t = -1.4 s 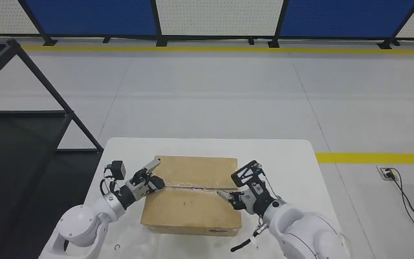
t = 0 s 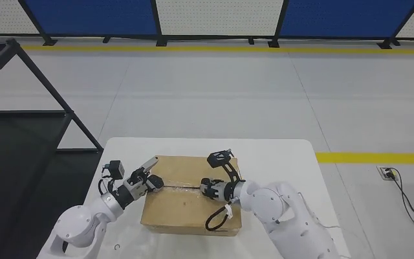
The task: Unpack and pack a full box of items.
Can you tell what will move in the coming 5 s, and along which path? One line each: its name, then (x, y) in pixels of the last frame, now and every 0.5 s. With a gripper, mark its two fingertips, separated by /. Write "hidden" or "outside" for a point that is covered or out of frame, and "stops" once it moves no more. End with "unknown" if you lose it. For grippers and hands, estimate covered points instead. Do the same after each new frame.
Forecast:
robot's left gripper: (160, 180)/(155, 157) (159, 181)/(155, 158) (155, 177)/(148, 155) (135, 170)/(121, 149) (139, 173)/(128, 155) (129, 169)/(113, 151) (133, 166)/(118, 148) (136, 166)/(122, 148) (137, 164)/(124, 146) (141, 163)/(129, 145) (142, 163)/(131, 145)
robot's right gripper: (201, 186)/(201, 186) (223, 186)/(223, 186) (218, 185)/(222, 185) (205, 174)/(205, 174) (187, 183)/(188, 183) (171, 185)/(171, 185) (184, 185)/(184, 185) (209, 183)/(209, 183) (231, 183)/(232, 183) (248, 183)/(248, 183) (246, 185)/(246, 186)

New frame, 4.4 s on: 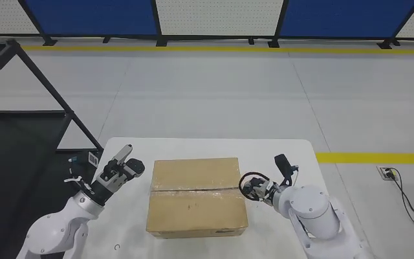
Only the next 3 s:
robot's left gripper: (140, 163)/(128, 145) (142, 163)/(131, 145) (139, 163)/(128, 145) (127, 173)/(115, 155) (125, 174)/(111, 156) (119, 176)/(101, 159) (120, 175)/(100, 159)
robot's right gripper: (246, 183)/(246, 183) (246, 185)/(246, 185) (246, 173)/(246, 173) (211, 183)/(211, 183) (186, 187)/(186, 188) (164, 188)/(164, 188) (168, 182)/(168, 183)

